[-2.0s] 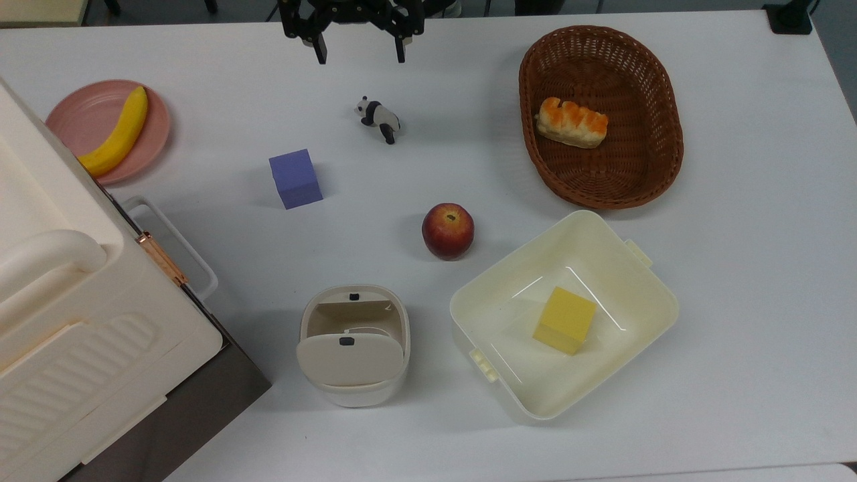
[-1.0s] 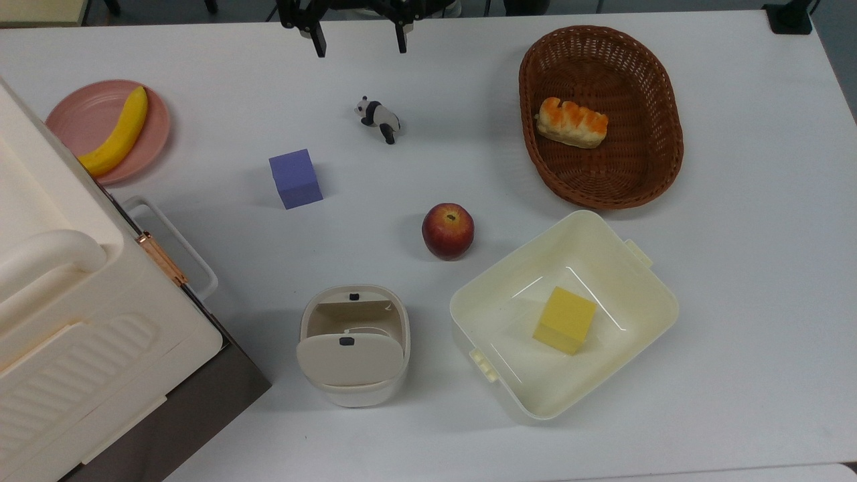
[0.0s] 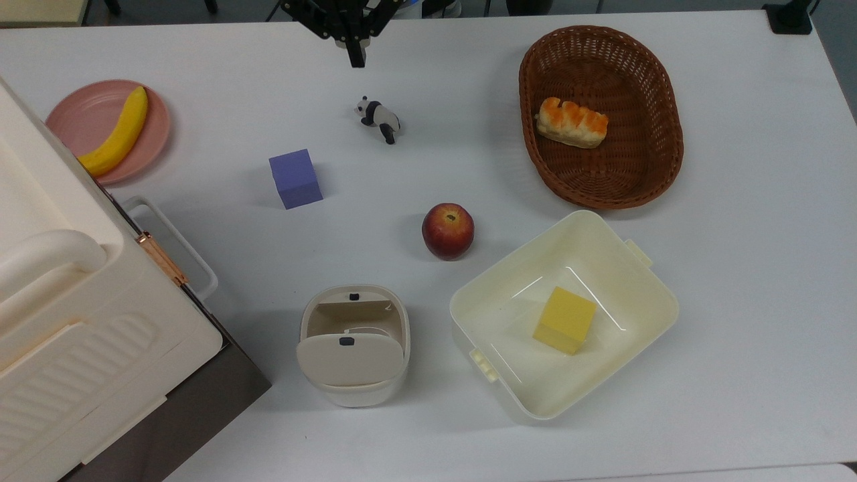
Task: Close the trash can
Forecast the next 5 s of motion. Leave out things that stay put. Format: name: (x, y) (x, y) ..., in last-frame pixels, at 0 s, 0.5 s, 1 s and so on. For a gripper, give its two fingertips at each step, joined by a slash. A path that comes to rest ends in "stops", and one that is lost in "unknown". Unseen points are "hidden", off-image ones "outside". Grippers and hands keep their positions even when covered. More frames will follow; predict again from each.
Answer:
gripper: (359, 65)/(360, 65) (332, 139)/(332, 139) (333, 222)/(334, 222) (345, 286)/(346, 286) (335, 315)/(335, 314) (341, 329)/(342, 329) (336, 331)/(337, 331) (332, 348)/(333, 348) (336, 355)/(337, 355) (333, 356)/(334, 356) (336, 339)/(336, 339)

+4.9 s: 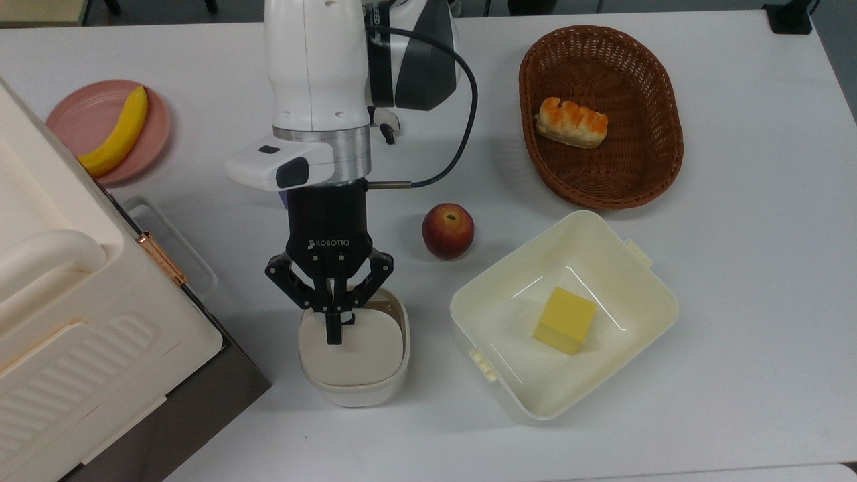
gripper: (335, 343)/(336, 343) (337, 323)/(338, 323) (344, 313)/(344, 313) (349, 310)/(350, 310) (354, 310)/(355, 309) (355, 310)/(355, 310) (347, 282)/(347, 282) (349, 136)/(359, 135) (327, 96)/(389, 90) (310, 65)/(385, 59) (300, 56)/(376, 51)

